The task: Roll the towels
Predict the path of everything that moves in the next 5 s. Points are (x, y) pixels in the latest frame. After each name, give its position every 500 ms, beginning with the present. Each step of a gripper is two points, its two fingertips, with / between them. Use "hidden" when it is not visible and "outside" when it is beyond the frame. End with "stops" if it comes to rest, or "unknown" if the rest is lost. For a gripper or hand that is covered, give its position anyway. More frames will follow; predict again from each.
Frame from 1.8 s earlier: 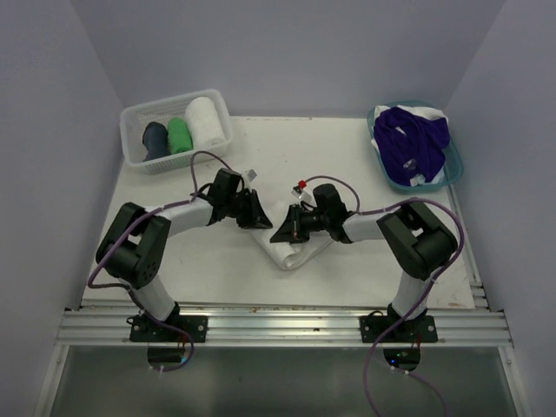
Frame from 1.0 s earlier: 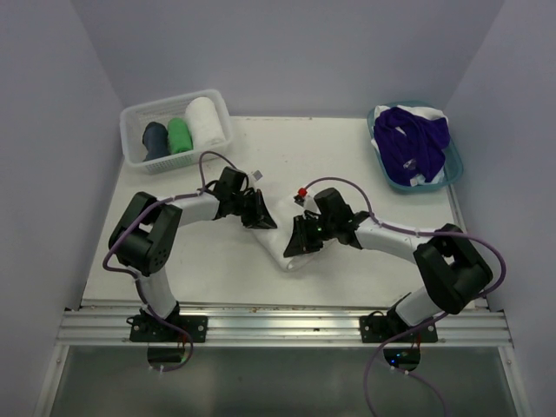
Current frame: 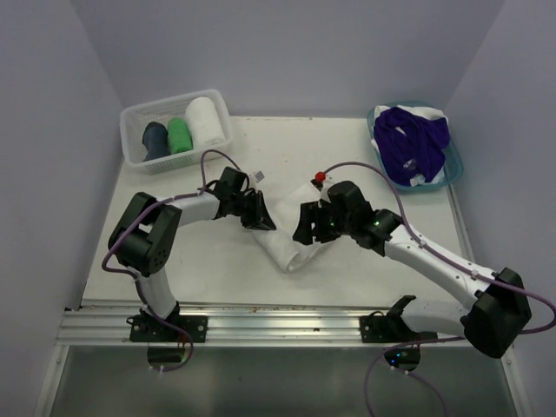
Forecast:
robot's left gripper: (274, 229)/(274, 229) (274, 229)/(274, 229) (274, 229)/(274, 229) (268, 226)/(271, 226) (238, 219)/(255, 213) (246, 232)/(265, 222) (244, 221)/(267, 210) (246, 230)/(267, 215) (254, 228)/(265, 218) stops
robot's right gripper: (293, 238)/(310, 234) (268, 262)/(282, 247) (274, 259)/(290, 243) (284, 248)/(286, 247) (282, 247)/(286, 245) (280, 246)/(283, 245) (279, 248)/(282, 247) (280, 249)/(283, 248) (280, 249)/(284, 248) (286, 251)/(303, 240) (274, 254)/(289, 236)

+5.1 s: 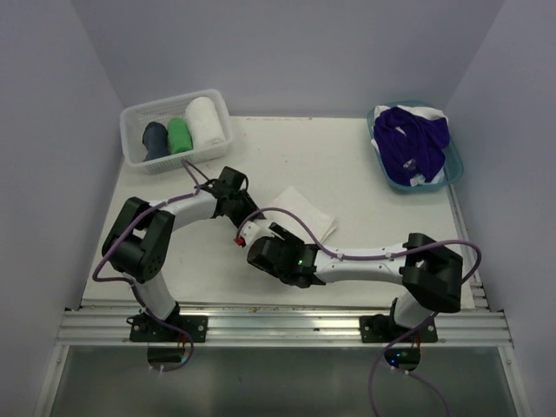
white towel: (294, 226) (295, 226) (290, 226) (289, 228) (288, 231) (287, 234) (286, 235) (285, 235) (283, 236) (281, 238) (279, 240)
robot's right gripper: (273, 257)/(286, 237) (277, 251)/(287, 236) (279, 241)/(286, 235) (277, 242)/(283, 240) (273, 243)/(278, 243) (276, 242)/(290, 242) (267, 244)/(288, 228) (273, 253)/(282, 242) (278, 243)/(283, 240) (272, 240)/(276, 239) (272, 239)/(288, 239)

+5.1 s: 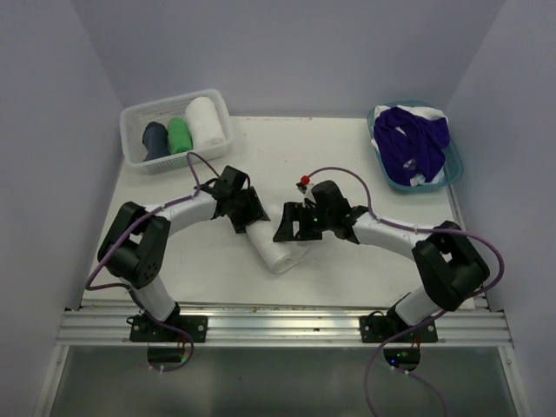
white towel: (279, 241) (277, 241) (277, 240) (274, 241) (269, 243) (266, 245) (265, 247) (263, 248) (247, 217) (220, 159) (192, 128)
robot's left gripper: (255, 230)/(269, 222) (256, 230)/(269, 222) (255, 231)/(270, 222) (251, 233)/(274, 219) (248, 237)/(271, 223) (249, 237)/(271, 223) (249, 242)/(270, 225) (257, 235)/(263, 230) (244, 217)/(253, 210) (221, 151)/(231, 146) (189, 128)/(198, 122)
robot's right gripper: (274, 239)/(293, 238) (255, 250)/(277, 230) (263, 254)/(279, 237) (268, 245)/(278, 239) (268, 243)/(275, 243) (268, 243)/(274, 243) (266, 244)/(272, 245) (265, 241)/(274, 246) (300, 208)/(315, 214) (308, 210)/(325, 215) (276, 178)/(295, 182)

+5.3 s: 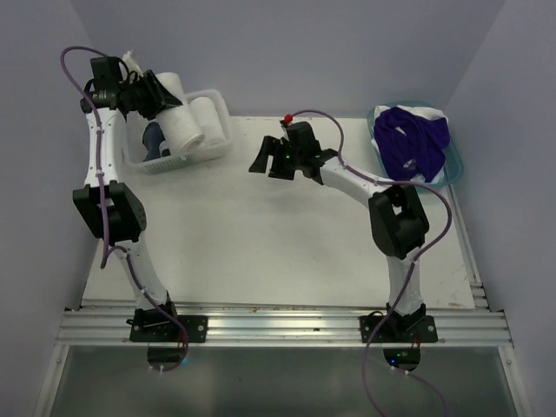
white towel: (177, 116) (177, 118) (177, 118) (177, 118) (175, 120) (175, 128) (172, 136) (153, 145) (149, 158) (150, 163) (150, 168)
white plastic basket: (176, 131) (176, 131) (176, 131) (175, 131) (175, 137) (179, 148) (183, 154) (184, 156) stops
dark blue rolled towel: (156, 141) (156, 141) (155, 141) (154, 141) (154, 147) (159, 160) (162, 168) (164, 171) stops
white rolled towel: (205, 123) (205, 123) (205, 123) (204, 123) (206, 128) (210, 138) (213, 144) (214, 146) (214, 147) stops
robot's left gripper: (173, 110)/(181, 104) (174, 113)/(182, 106) (175, 113)/(182, 107) (174, 112)/(181, 105) (171, 115)/(178, 108) (171, 122)/(179, 115) (172, 130)/(179, 124) (149, 140)/(157, 133) (145, 153)/(153, 146) (147, 163)/(155, 156) (142, 168)/(158, 155)
robot's right gripper: (251, 170)/(269, 175) (226, 136)/(240, 144) (229, 137)/(234, 140) (227, 136)/(229, 138) (230, 143)/(230, 143) (238, 152)/(239, 152) (242, 157)/(242, 157) stops

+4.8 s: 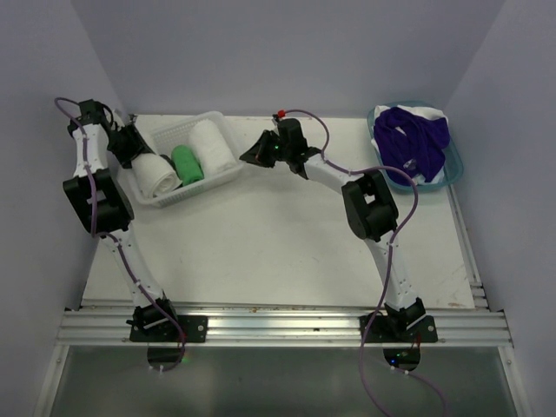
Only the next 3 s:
robot's left gripper: (145, 165)/(157, 156) (137, 169)/(158, 153) (122, 159)/(145, 142) (155, 136)/(181, 123) (168, 173)/(193, 159) (167, 173)/(191, 159) (166, 139)/(195, 129)
robot's right gripper: (242, 161)/(242, 161) (239, 162)/(240, 162) (239, 163)/(240, 163) (239, 163)/(239, 163) (239, 165)/(239, 165) (235, 167)/(249, 173) (293, 137)/(320, 144)

